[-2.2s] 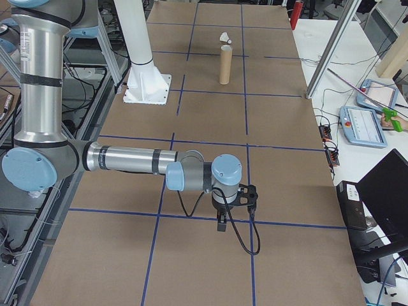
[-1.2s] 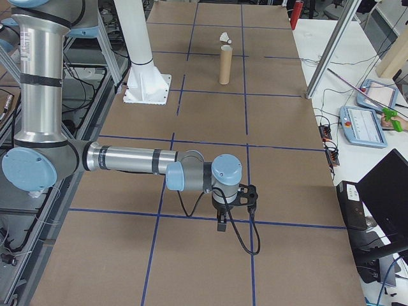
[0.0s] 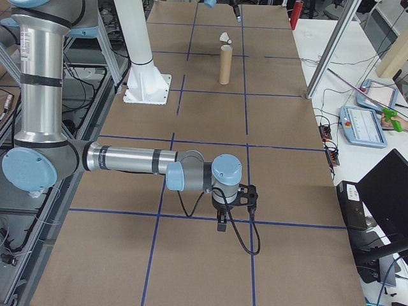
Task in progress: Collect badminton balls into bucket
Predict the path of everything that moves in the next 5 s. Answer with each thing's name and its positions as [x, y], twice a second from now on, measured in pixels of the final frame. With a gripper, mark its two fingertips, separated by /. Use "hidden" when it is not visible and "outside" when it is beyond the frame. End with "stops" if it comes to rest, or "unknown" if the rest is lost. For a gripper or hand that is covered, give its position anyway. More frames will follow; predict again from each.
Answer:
white shuttlecock: [225, 38] [225, 38] [225, 38] [225, 38] [225, 38] [225, 38] [224, 37] [220, 30] [217, 23] [217, 19] [221, 16]
right gripper: [238, 22]/[240, 20] [233, 26]/[236, 25] [227, 30]/[231, 29] [223, 34]/[227, 33] [223, 35]/[227, 34] [223, 37]/[226, 35] [223, 36]/[224, 35] [220, 29]/[222, 27] [217, 22]/[219, 20] [217, 17]/[219, 16] [220, 15]/[222, 14]

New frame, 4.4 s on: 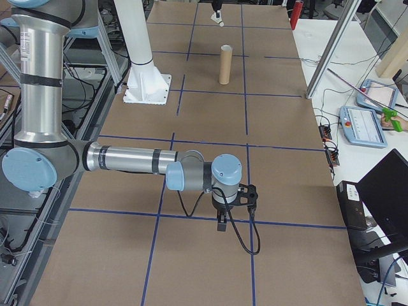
white shuttlecock: [217, 19] [220, 16] [223, 14] [226, 18] [228, 22] [230, 26] [229, 32] [228, 38] [227, 44] [226, 49] [226, 49]
right gripper: [217, 18]/[219, 17] [220, 15]/[222, 14] [223, 13]/[224, 12] [224, 18]/[226, 17] [225, 22]/[227, 21] [226, 27]/[228, 25] [226, 33]/[227, 31] [225, 38]/[226, 36] [222, 42]/[224, 39] [221, 44]/[223, 41] [227, 38]/[229, 35]

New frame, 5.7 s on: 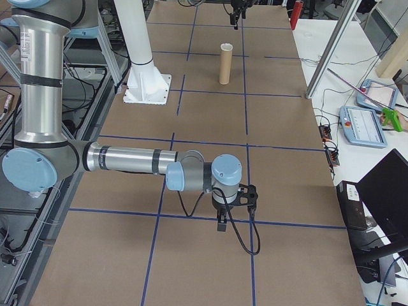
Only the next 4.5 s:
right gripper: [235, 29]/[237, 27] [244, 25]/[245, 23] outside outside outside outside outside outside outside outside

